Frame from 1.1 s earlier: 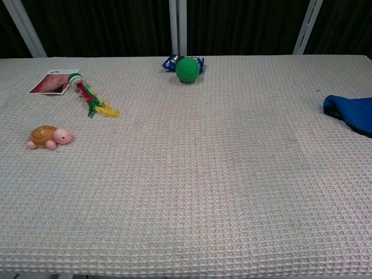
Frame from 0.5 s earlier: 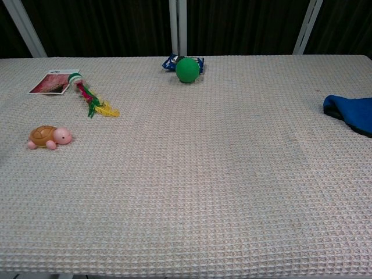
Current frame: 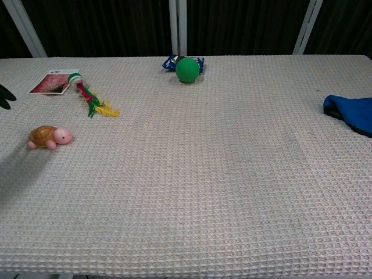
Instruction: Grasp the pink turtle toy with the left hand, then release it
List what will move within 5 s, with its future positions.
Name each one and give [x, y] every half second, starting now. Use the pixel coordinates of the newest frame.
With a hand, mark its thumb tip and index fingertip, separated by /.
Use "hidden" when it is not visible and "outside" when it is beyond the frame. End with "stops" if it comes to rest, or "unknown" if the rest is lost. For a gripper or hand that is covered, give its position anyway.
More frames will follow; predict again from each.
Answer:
pink turtle toy: [49, 137] [49, 137] [49, 137] [51, 136] [53, 138] [54, 137] [52, 134] [55, 133] [60, 133] [59, 134] [52, 132]
robot hand: [0, 133]/[16, 99] [41, 138]/[55, 110] [41, 141]/[54, 117] [46, 139]/[50, 125] [49, 143]/[58, 119] [49, 146]/[59, 119] [49, 144]/[48, 125] [49, 145]/[52, 121] [46, 149]/[63, 111] [51, 140]/[57, 124] [53, 135]/[48, 127]

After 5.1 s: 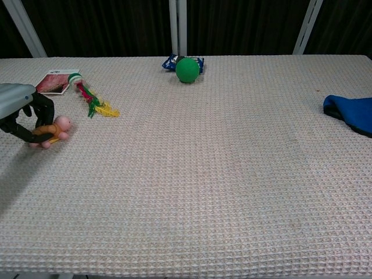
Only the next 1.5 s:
pink turtle toy: [51, 131] [53, 132] [58, 134] [58, 134]
robot hand: [53, 135]/[46, 127] [50, 136]/[48, 118] [35, 134]/[52, 78] outside

